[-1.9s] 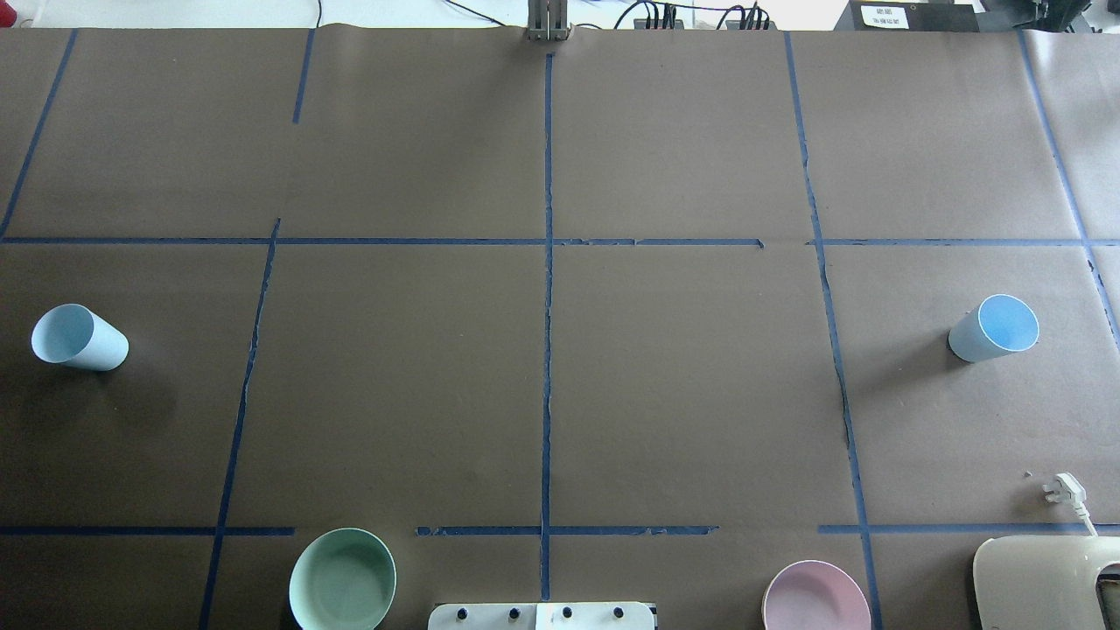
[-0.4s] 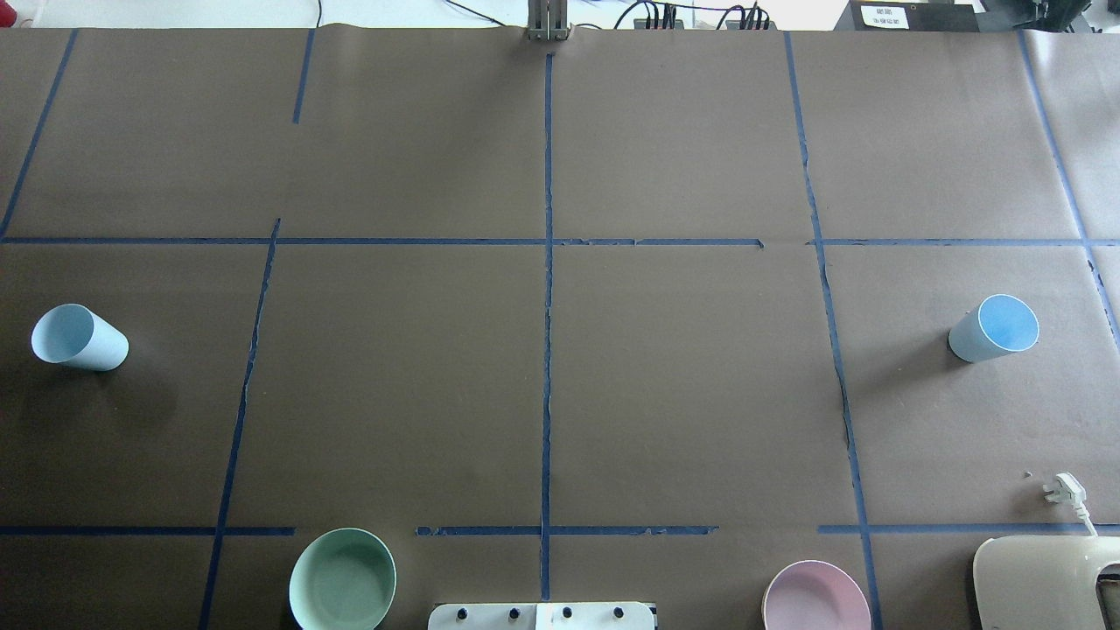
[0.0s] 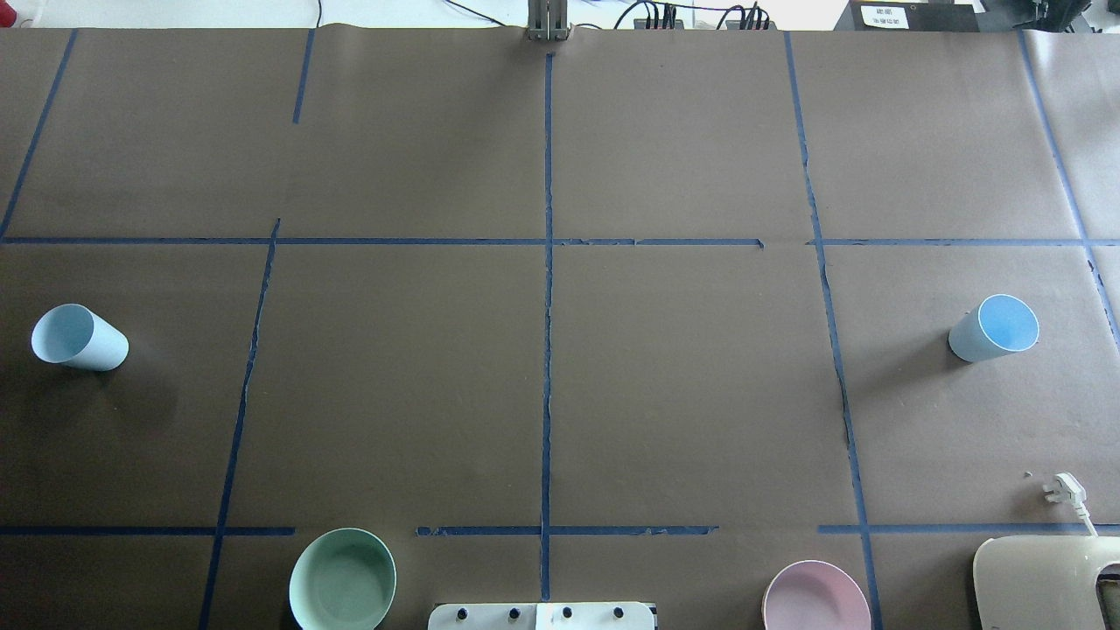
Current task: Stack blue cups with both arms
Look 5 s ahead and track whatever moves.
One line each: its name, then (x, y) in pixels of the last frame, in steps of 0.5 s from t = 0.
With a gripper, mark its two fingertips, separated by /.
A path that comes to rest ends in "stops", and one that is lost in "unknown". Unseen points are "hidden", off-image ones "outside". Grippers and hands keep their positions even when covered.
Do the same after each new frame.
light blue cup: (79, 338) (79, 338) (79, 338) (79, 338) (79, 338) (79, 338) (80, 338) (81, 346) (101, 328) (221, 310) (367, 327)
robot's left gripper: outside outside outside (0, 316)/(63, 307) (18, 328)/(81, 320) (14, 344)/(76, 336) (37, 352)/(75, 348) (58, 354)/(65, 353) (72, 339)/(74, 339) (265, 336)/(268, 336) (480, 358)/(482, 358)

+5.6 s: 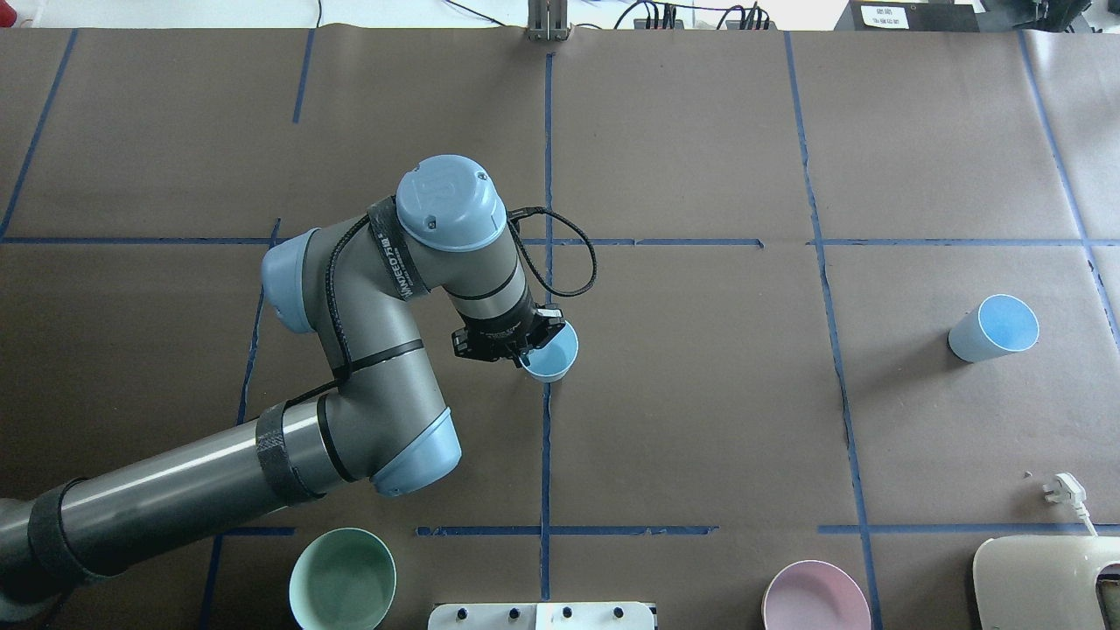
blue cup: (994, 329) (994, 329) (994, 329) (994, 329) (994, 329) (994, 329) (994, 329) (993, 324) (990, 316) (966, 303) (869, 274)
robot's left gripper: (522, 360)/(525, 359) (514, 367)/(530, 363) (484, 361)/(551, 342) (425, 339)/(499, 318) (288, 339)/(374, 323) (147, 347)/(242, 339) (115, 348)/(212, 341) (114, 346)/(211, 339) (114, 346)/(211, 339) (104, 341)/(202, 333) (36, 303)/(133, 308)
robot's right gripper: outside outside outside outside outside (1026, 296)/(1087, 303) (1006, 318)/(1067, 324) (997, 331)/(1054, 335) (1008, 334)/(1019, 334) (1004, 308)/(1006, 308) (930, 251)/(932, 251)

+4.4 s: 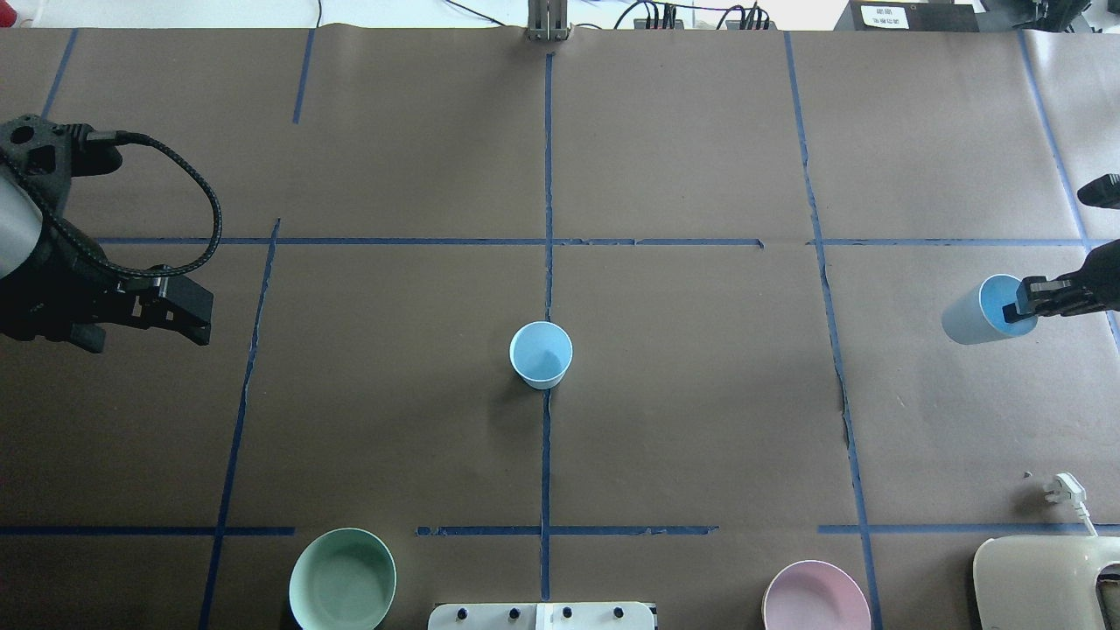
blue cup: (989, 310) (891, 281) (794, 252) (676, 276) (553, 313) (535, 319) (535, 324) (538, 342) stops
robot's left gripper: (109, 344)/(207, 337) (55, 314)/(153, 315) outside/(84, 272) outside outside outside outside outside outside outside outside
robot's right gripper: (1005, 317)/(1007, 317) (959, 261)/(961, 262) (807, 255)/(809, 256) (646, 305)/(649, 306) (568, 330)/(570, 331) (560, 331)/(563, 331) (562, 335)/(565, 336) (544, 333)/(589, 341) (586, 303)/(663, 313) (754, 253)/(831, 251) (966, 225)/(1040, 214)

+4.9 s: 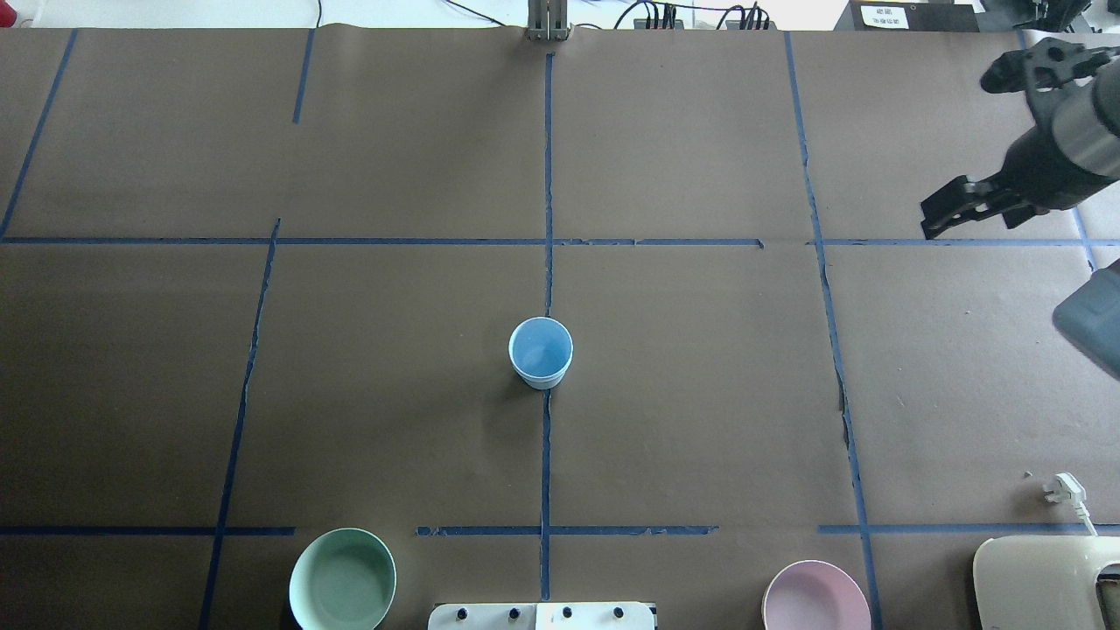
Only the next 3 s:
robot's right gripper: (934, 230)/(1009, 219) outside outside outside outside outside outside

